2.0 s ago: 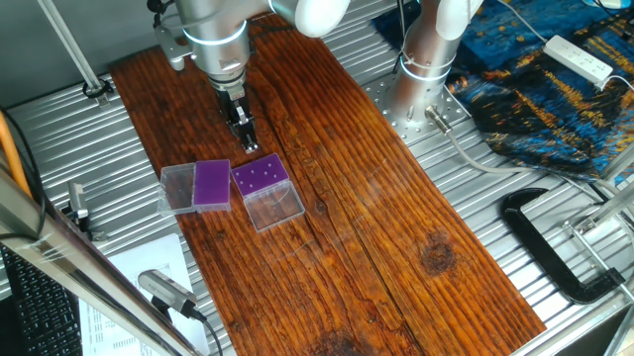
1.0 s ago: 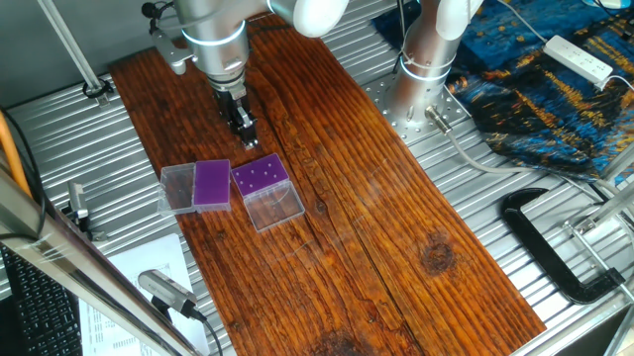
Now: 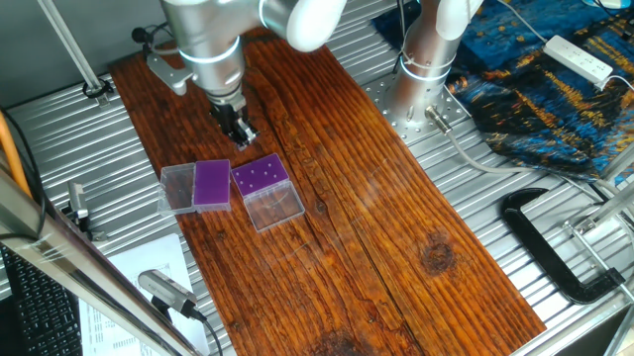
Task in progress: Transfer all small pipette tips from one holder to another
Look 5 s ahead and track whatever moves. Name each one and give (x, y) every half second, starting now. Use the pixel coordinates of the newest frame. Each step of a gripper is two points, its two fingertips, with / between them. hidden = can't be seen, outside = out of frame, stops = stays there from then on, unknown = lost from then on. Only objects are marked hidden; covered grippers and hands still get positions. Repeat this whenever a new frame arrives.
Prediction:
gripper: (240, 147)/(240, 147) (242, 156)/(242, 156) (243, 158)/(243, 158) (242, 160)/(242, 160) (242, 163)/(242, 163) (250, 160)/(250, 160) (265, 165)/(264, 164) (269, 166)/(263, 162) stops

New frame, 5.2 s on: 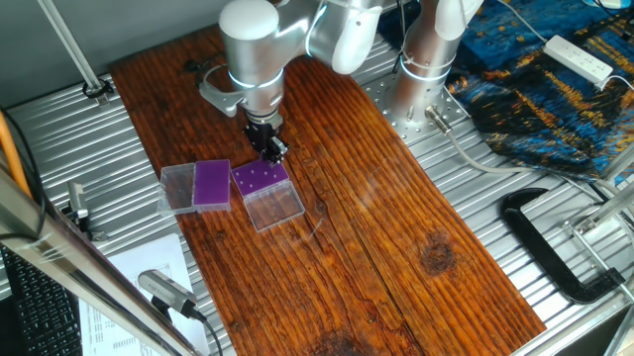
gripper: (271, 164)/(265, 160) (270, 165)/(265, 161) (271, 166)/(265, 162) (269, 165)/(267, 163) (269, 165)/(267, 164) (271, 167)/(265, 163) (270, 167)/(266, 164) (268, 165)/(268, 165) (268, 163)/(267, 162) (268, 158)/(267, 157) (258, 157)/(257, 156)

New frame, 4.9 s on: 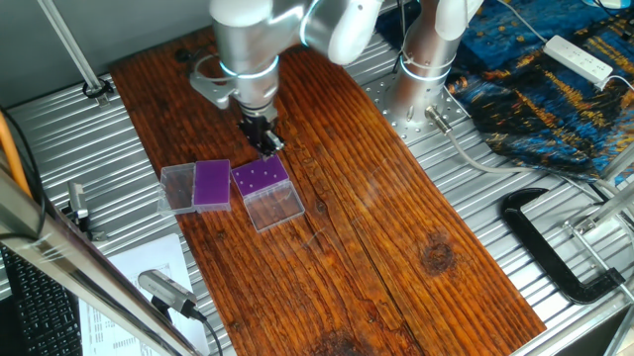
small clear pipette tip: (266, 158) (239, 153) (217, 154) (208, 157) (211, 160) (214, 162) stops
gripper: (260, 157)/(259, 156) (235, 152)/(234, 151) (210, 151)/(209, 151) (206, 158)/(205, 157) (211, 156)/(211, 156) (213, 160)/(212, 159) stops

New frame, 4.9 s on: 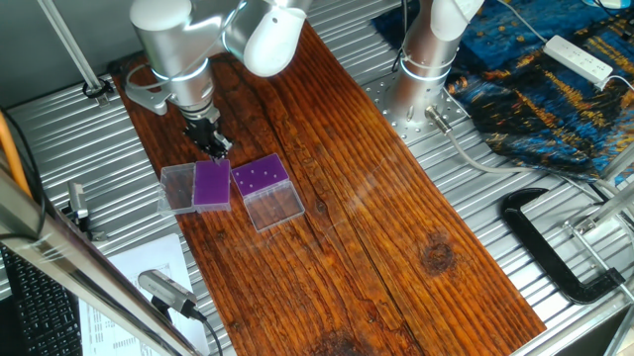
gripper: (216, 160)/(215, 159) (216, 160)/(215, 160) (215, 160)/(214, 160) (215, 162)/(215, 161) (216, 162)/(215, 162) (224, 161)/(214, 156) (242, 165)/(227, 155) (249, 170)/(239, 163) (248, 170)/(242, 166) (252, 172)/(247, 168) (252, 174)/(247, 170)

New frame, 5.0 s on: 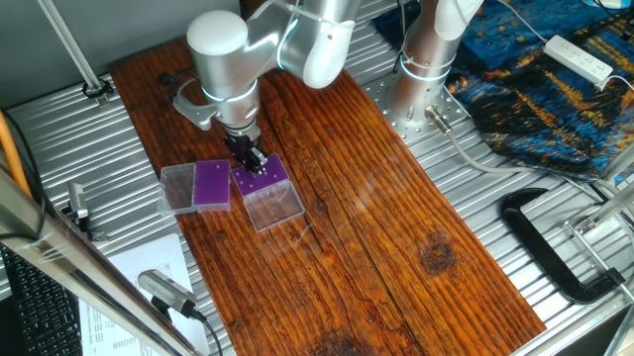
small clear pipette tip: (252, 172) (252, 172) (252, 172) (252, 172) (252, 172) (251, 170) (240, 166) (223, 162) (211, 162) (207, 163) (206, 165)
gripper: (252, 174)/(247, 170) (253, 174)/(248, 169) (253, 174)/(248, 170) (251, 172)/(250, 172) (251, 171)/(250, 171) (250, 168)/(249, 167) (240, 162)/(239, 161) (220, 154)/(219, 154) (211, 160)/(210, 159) (206, 160)/(205, 159) (204, 162)/(203, 161)

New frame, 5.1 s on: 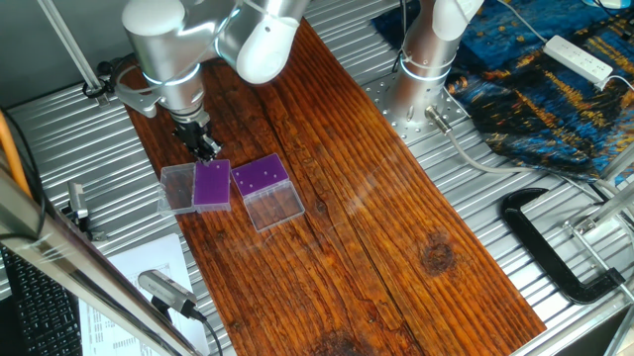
gripper: (205, 162)/(204, 162) (204, 162)/(203, 162) (203, 163)/(202, 163) (203, 163)/(202, 163) (203, 164)/(203, 163) (205, 165)/(201, 162) (209, 163)/(203, 160) (228, 169)/(222, 165) (247, 173)/(242, 169) (257, 174)/(252, 169) (265, 175)/(261, 170)

